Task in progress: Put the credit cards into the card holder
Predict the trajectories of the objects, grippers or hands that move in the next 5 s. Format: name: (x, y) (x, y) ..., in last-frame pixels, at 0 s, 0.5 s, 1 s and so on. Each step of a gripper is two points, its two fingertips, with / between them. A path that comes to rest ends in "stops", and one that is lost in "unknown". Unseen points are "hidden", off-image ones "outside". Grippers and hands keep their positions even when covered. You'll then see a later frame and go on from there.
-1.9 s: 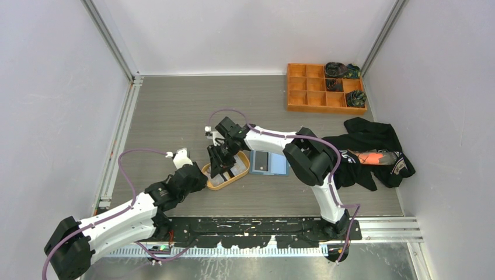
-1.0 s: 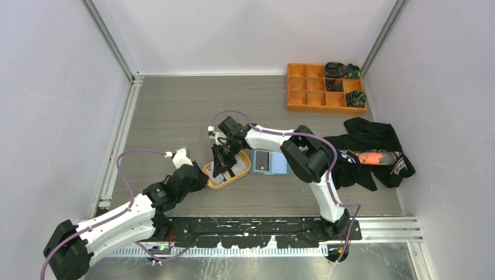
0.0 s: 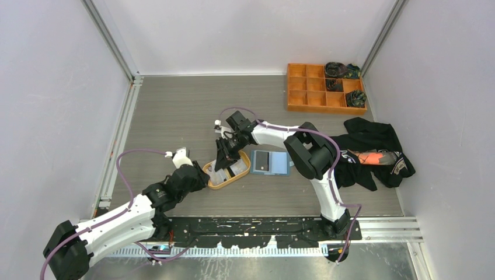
white credit card with black stripe: (220, 168) (223, 166) (230, 159) (245, 148) (250, 145) (248, 145) (248, 147) (240, 150) (226, 155) (207, 163) (185, 166)
oval orange tray of cards: (227, 170) (227, 170) (227, 170) (227, 170) (227, 170) (227, 170) (227, 170) (227, 170) (227, 169) (224, 168) (219, 156)
robot's left gripper: (203, 177)/(209, 176) (203, 177)/(209, 176) (203, 176)/(212, 173) (206, 172)/(218, 170) (223, 165)/(232, 165) (248, 153)/(251, 154) (247, 149)/(248, 149) (245, 148)/(245, 148) (227, 153)/(227, 153) (211, 162)/(211, 162) (186, 165)/(187, 165)
robot's right gripper: (216, 170)/(218, 170) (221, 167)/(221, 167) (231, 158)/(231, 158) (247, 145)/(247, 145) (253, 143)/(253, 143) (251, 143)/(251, 143) (250, 145)/(250, 145) (251, 145)/(251, 145) (261, 160)/(262, 156) (245, 189)/(245, 188) (230, 174)/(230, 173)

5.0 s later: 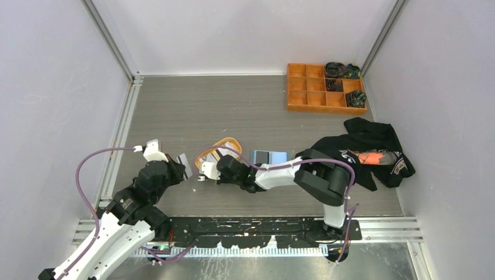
white credit card with black stripe: (183, 166) (197, 170) (231, 171) (248, 171) (245, 170) (247, 178) (253, 180) (258, 172) (260, 171) (256, 173) (255, 174)
blue card holder: (270, 162) (270, 162) (270, 162) (270, 163) (270, 164) (268, 171) (268, 173) stops
robot's left gripper: (183, 166)/(184, 166) (193, 168)/(193, 168) (234, 169)/(234, 169) (248, 168)/(248, 168) (243, 169)/(243, 169) (245, 180)/(245, 180) (249, 177)/(250, 177) (254, 170)/(255, 170) (258, 168)/(258, 168) (256, 169)/(257, 169) (254, 172)/(255, 172)
robot's right gripper: (227, 168)/(227, 168) (233, 163)/(233, 161) (275, 160)/(278, 147) (271, 163)/(275, 152) (263, 163)/(266, 152) (258, 167)/(259, 158) (285, 173)/(280, 151) (293, 179)/(287, 160) (290, 180)/(284, 164) (285, 181)/(281, 168) (284, 181)/(281, 168)

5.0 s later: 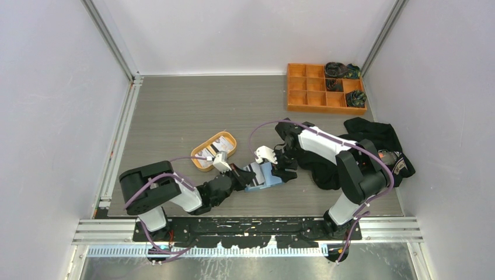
robot's left gripper: (254, 173)/(255, 172) (254, 173)/(254, 173) (256, 175)/(257, 175) (258, 177)/(259, 176) (258, 177)/(259, 176) (261, 176)/(261, 176) (264, 176)/(264, 175) stops
robot's right gripper: (284, 181)/(281, 168) (284, 182)/(281, 168) (284, 182)/(281, 169) (284, 182)/(281, 169) (284, 181)/(281, 169) (284, 181)/(281, 169) (284, 182)/(281, 168) (279, 179)/(274, 166) (267, 191)/(267, 191) (260, 184)/(260, 184) (262, 184)/(262, 184)

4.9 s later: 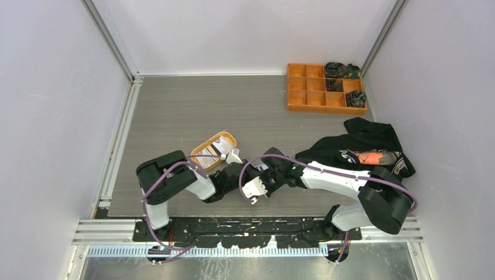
robot's left gripper: (266, 176)/(268, 175) (266, 176)/(268, 175) (266, 177)/(267, 175) (264, 177)/(266, 176) (264, 177)/(266, 175) (261, 176)/(264, 175) (251, 176)/(254, 175) (252, 180)/(253, 180) (251, 178)/(252, 178) (251, 179)/(253, 179) (247, 181)/(249, 181)
robot's right gripper: (261, 183)/(261, 183) (267, 179)/(267, 179) (268, 179)/(268, 179) (267, 182)/(267, 181) (263, 184)/(263, 183) (266, 179)/(266, 178) (265, 174)/(264, 173) (260, 175)/(260, 173) (262, 169)/(261, 168) stops

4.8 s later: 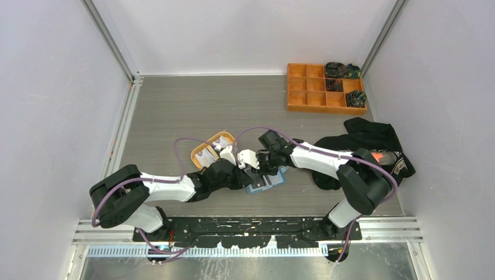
robot's right gripper: (262, 174)/(261, 171) (262, 175)/(262, 169) (271, 161)/(274, 157) (272, 168)/(277, 167) (273, 173)/(278, 172) (272, 172)/(278, 172) (274, 166)/(281, 166) (273, 166)/(279, 166) (275, 163)/(280, 163) (275, 168)/(281, 168) (275, 162)/(280, 161)

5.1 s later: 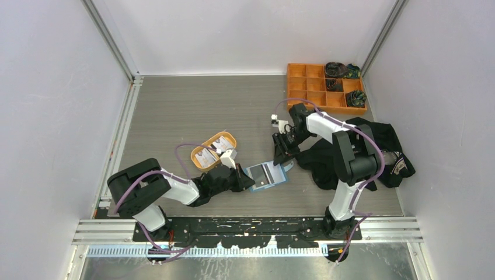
white credit card with black stripe: (268, 175) (268, 174) (268, 174) (267, 174) (267, 173) (264, 174) (259, 176) stops
robot's left gripper: (253, 181)/(254, 181) (253, 181)/(254, 181) (253, 181)/(254, 181) (253, 181)/(254, 181) (253, 181)/(254, 181) (252, 181)/(254, 181) (246, 181)/(248, 181) (234, 174)/(239, 175) (208, 164)/(223, 166) (207, 157)/(219, 152) (211, 149)/(219, 142)
robot's right gripper: (274, 165)/(279, 164) (275, 168)/(280, 168) (273, 169)/(277, 169) (272, 167)/(275, 167) (268, 166)/(271, 167) (262, 169)/(265, 169) (257, 175)/(261, 175) (259, 174)/(263, 173) (260, 153)/(268, 135) (262, 153)/(271, 142) (260, 153)/(270, 143)

